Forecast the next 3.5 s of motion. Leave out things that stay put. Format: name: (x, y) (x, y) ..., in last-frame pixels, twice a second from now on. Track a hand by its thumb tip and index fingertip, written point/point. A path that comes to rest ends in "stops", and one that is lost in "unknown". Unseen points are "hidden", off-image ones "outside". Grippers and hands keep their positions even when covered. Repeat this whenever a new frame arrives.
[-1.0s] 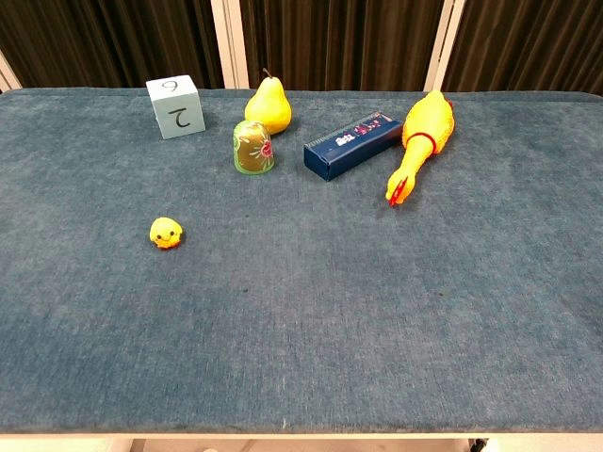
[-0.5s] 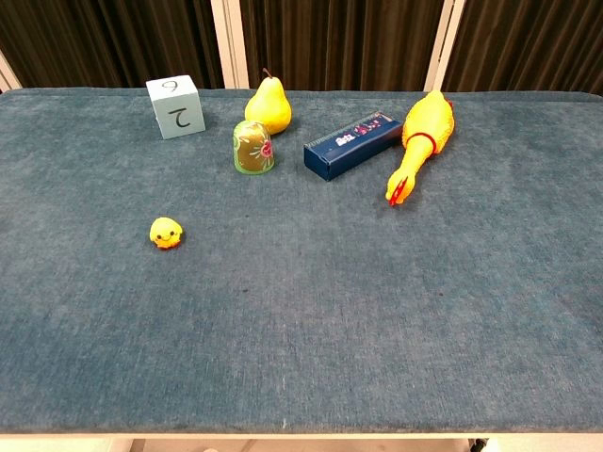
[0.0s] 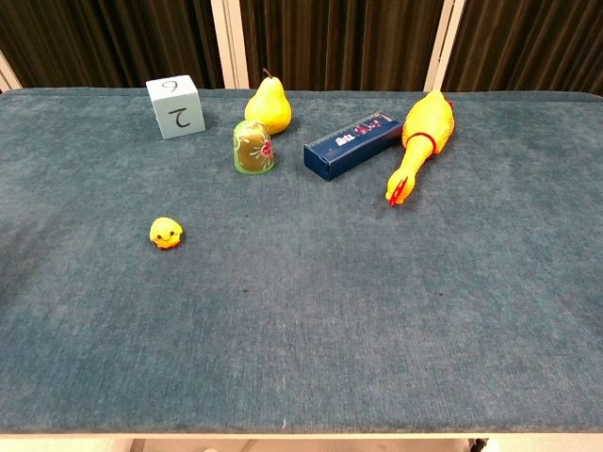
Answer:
small yellow chick toy: (166, 233) (166, 233) (166, 233) (166, 233) (166, 233) (166, 233) (158, 235) (138, 170)
white and black robot hand: outside (81, 221)/(120, 144) (116, 234)/(149, 185) (131, 246)/(161, 207) (153, 252)/(179, 218) (164, 247)/(186, 220) (159, 247)/(175, 227) (139, 183)/(155, 164)

